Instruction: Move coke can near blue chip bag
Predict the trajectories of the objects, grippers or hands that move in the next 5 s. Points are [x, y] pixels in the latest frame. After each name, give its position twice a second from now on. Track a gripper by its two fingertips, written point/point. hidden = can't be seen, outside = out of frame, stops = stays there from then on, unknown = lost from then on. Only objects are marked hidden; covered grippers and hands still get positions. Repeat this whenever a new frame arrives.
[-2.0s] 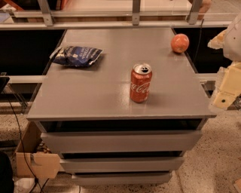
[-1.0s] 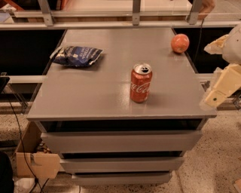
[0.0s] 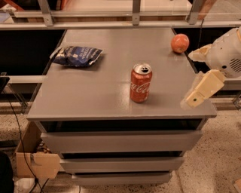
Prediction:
red coke can: [141, 83] [141, 83] [141, 83] [141, 83] [141, 83] [141, 83] [141, 83] [140, 82] [141, 80] [143, 74] [139, 69]
robot gripper: [183, 106]/[189, 55] [171, 104]/[175, 56] [161, 103]/[165, 57] [156, 103]/[159, 59] [152, 104]/[156, 61] [148, 103]/[151, 61] [142, 99]/[144, 63] [138, 92]/[142, 68] [137, 88]/[143, 67] [139, 82]/[145, 60] [136, 78]/[141, 54]

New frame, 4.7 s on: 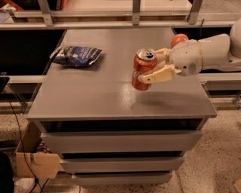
red coke can: [144, 69] [137, 68] [124, 64] [114, 59] [111, 55] [109, 54] [106, 54] [103, 55] [101, 54] [99, 53] [98, 52]
robot gripper: [140, 78]/[146, 55] [133, 77]/[138, 54] [122, 73]/[126, 50] [112, 67]/[115, 46] [109, 63]/[112, 43] [107, 61]/[110, 42] [103, 61]/[106, 43] [100, 60]/[103, 44] [98, 60]/[101, 43] [97, 59]/[99, 42] [96, 58]/[98, 42]

